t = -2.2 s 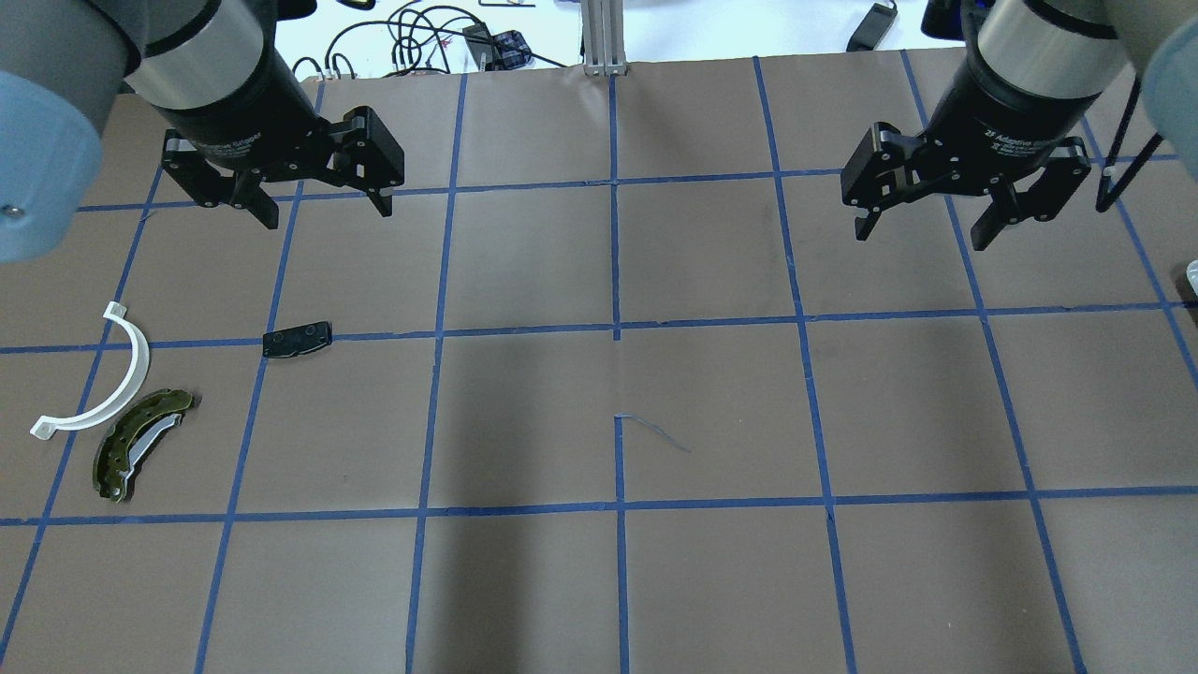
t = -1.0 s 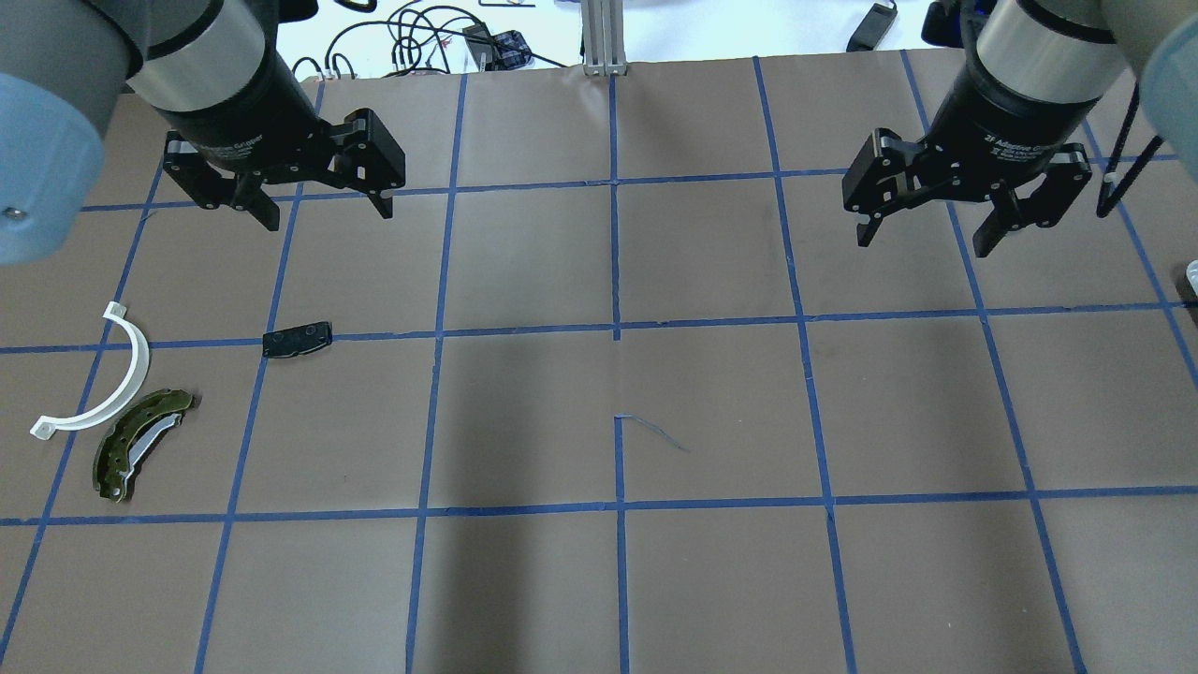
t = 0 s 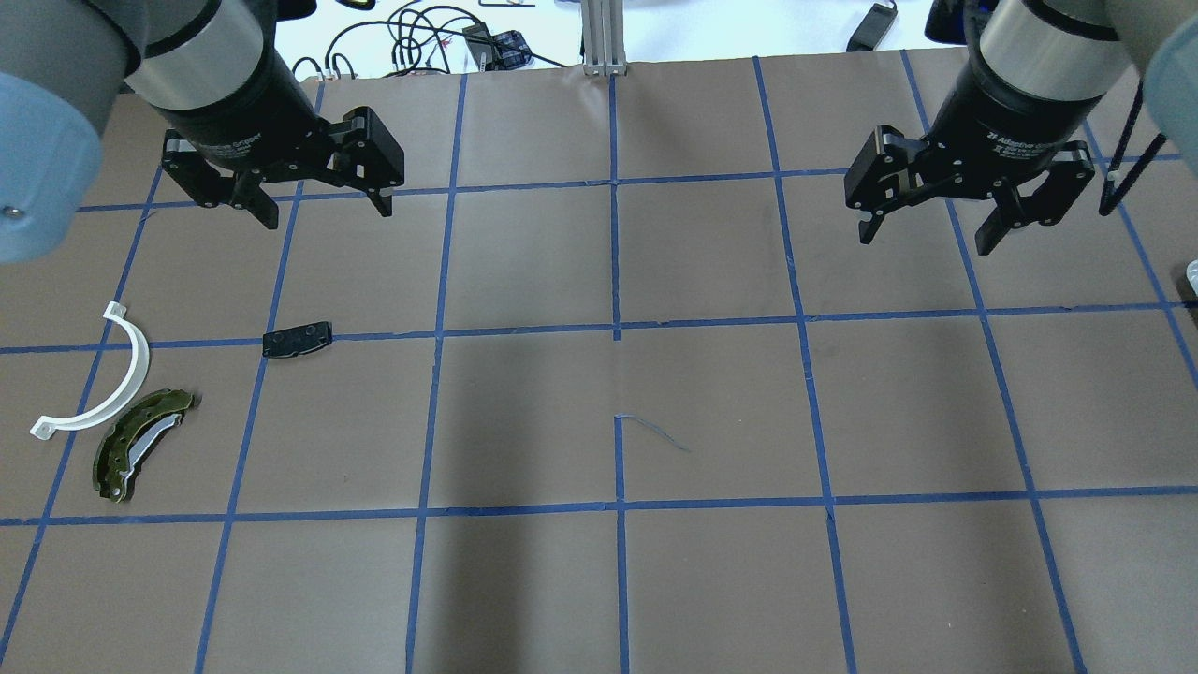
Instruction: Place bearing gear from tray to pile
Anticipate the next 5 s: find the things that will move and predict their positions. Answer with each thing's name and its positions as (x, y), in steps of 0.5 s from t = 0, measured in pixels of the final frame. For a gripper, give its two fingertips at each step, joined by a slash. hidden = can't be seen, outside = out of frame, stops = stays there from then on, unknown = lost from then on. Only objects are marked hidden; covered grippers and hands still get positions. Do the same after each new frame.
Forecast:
robot's right gripper: (869, 236)/(977, 246) (924, 232)/(1035, 238) (1052, 230)/(1159, 228) (1177, 230)/outside outside outside outside outside outside outside outside

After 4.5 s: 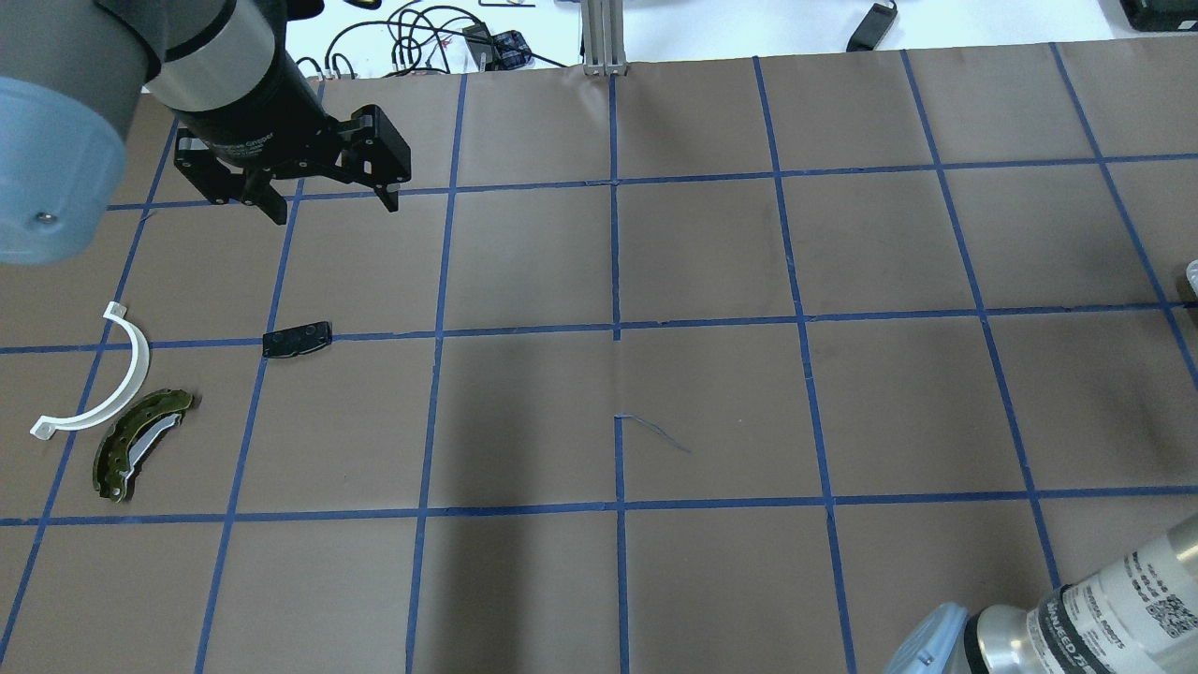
small black bearing gear: hidden hidden hidden hidden hidden hidden (849, 245) (706, 286) (649, 333) (592, 380) (588, 384)
robot's left gripper: (288, 215)/(390, 202) (287, 215)/(389, 201) (287, 215)/(389, 202) (288, 214)/(391, 201) (287, 214)/(389, 202) (287, 214)/(389, 202) (289, 212)/(391, 200) (289, 209)/(391, 197) (290, 214)/(391, 202) (295, 219)/(395, 207) (336, 261)/(425, 251)
robot's right gripper: outside outside outside outside outside (1049, 229)/(1067, 228) (824, 236)/(843, 237) (671, 294)/(689, 296) (592, 368)/(610, 371) (573, 380)/(603, 384) (625, 294)/(691, 306)

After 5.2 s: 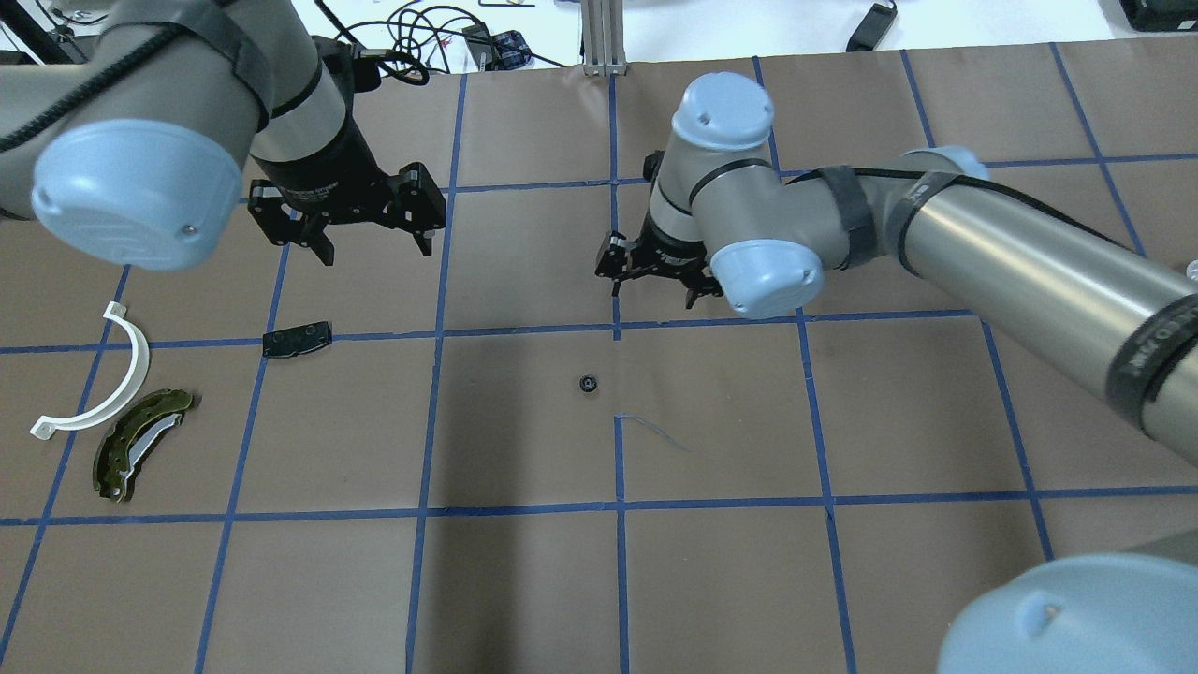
small black bearing gear: (588, 384) (588, 384) (588, 384) (588, 384) (587, 380) (558, 351) (473, 326) (354, 361) (244, 410) (255, 419) (255, 419)
robot's left gripper: (370, 293)/(451, 284) (470, 351)/(540, 344) (544, 379)/(609, 372) (556, 383)/(617, 378) (574, 384)/(600, 382) (553, 345)/(571, 343) (429, 310)/(448, 309) (290, 363)/(310, 363) (230, 411)/(250, 411) (226, 381)/(292, 378) (287, 295)/(367, 286)
robot's right gripper: (695, 260)/(764, 272) (866, 234)/(937, 237) (1050, 256)/(1120, 244) (1194, 295)/outside outside outside outside outside outside outside outside

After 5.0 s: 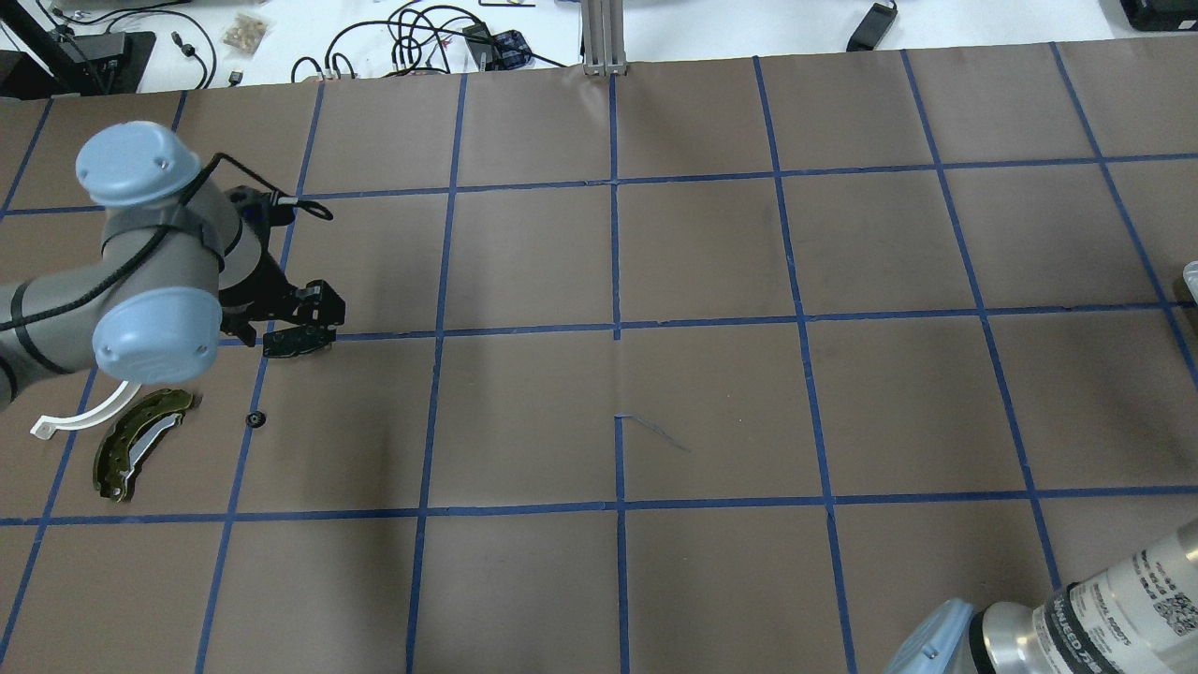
small black bearing gear: hidden hidden (1127, 273) (951, 298) (816, 312) (658, 354) (576, 391) (566, 396) stops
robot's left gripper: (282, 304)/(361, 295) (318, 222)/(412, 212) (316, 196)/(413, 188) (310, 193)/(408, 184) (307, 192)/(406, 183) (307, 192)/(406, 184) (307, 192)/(406, 184) (313, 200)/(410, 191) (365, 261)/(449, 253) (462, 339)/(533, 329) (532, 391)/(596, 382)
robot's right gripper: outside outside (1118, 273)/(1133, 269) (941, 301)/(959, 300) (764, 318)/(783, 320) (633, 357)/(651, 360) (568, 395)/(585, 399) (549, 390)/(594, 398) (600, 339)/(666, 349) (727, 294)/(799, 304) (823, 295)/(913, 304)

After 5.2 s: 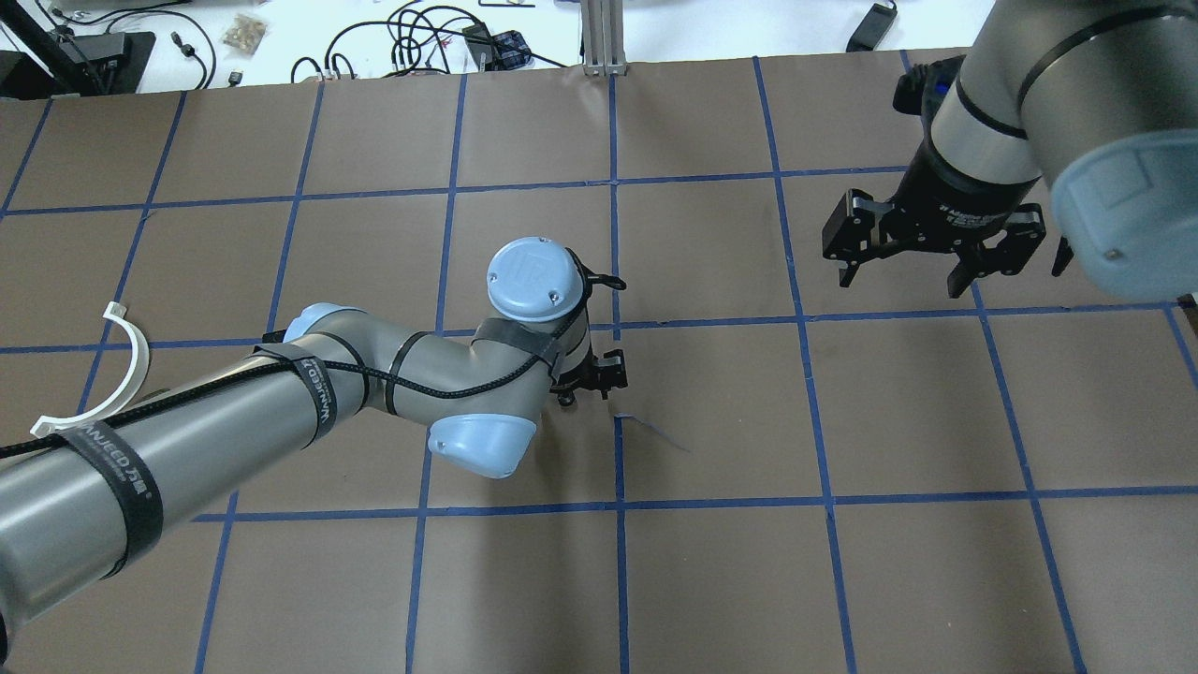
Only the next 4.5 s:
small black bearing gear: (565, 397) (565, 397) (546, 379) (451, 372) (306, 388) (213, 417) (226, 429) stops
robot's left gripper: (539, 399)/(601, 390) (546, 401)/(598, 395) (554, 386)/(571, 384) (454, 355)/(472, 353) (292, 389)/(310, 391) (204, 417)/(223, 418) (194, 403)/(248, 404) (229, 344)/(304, 336) (296, 273)/(386, 262) (298, 259)/(399, 251)
robot's right gripper: (846, 282)/(945, 291) (861, 251)/(966, 259) (861, 256)/(966, 264) (862, 260)/(967, 267) (862, 261)/(967, 269) (862, 264)/(967, 272) stops

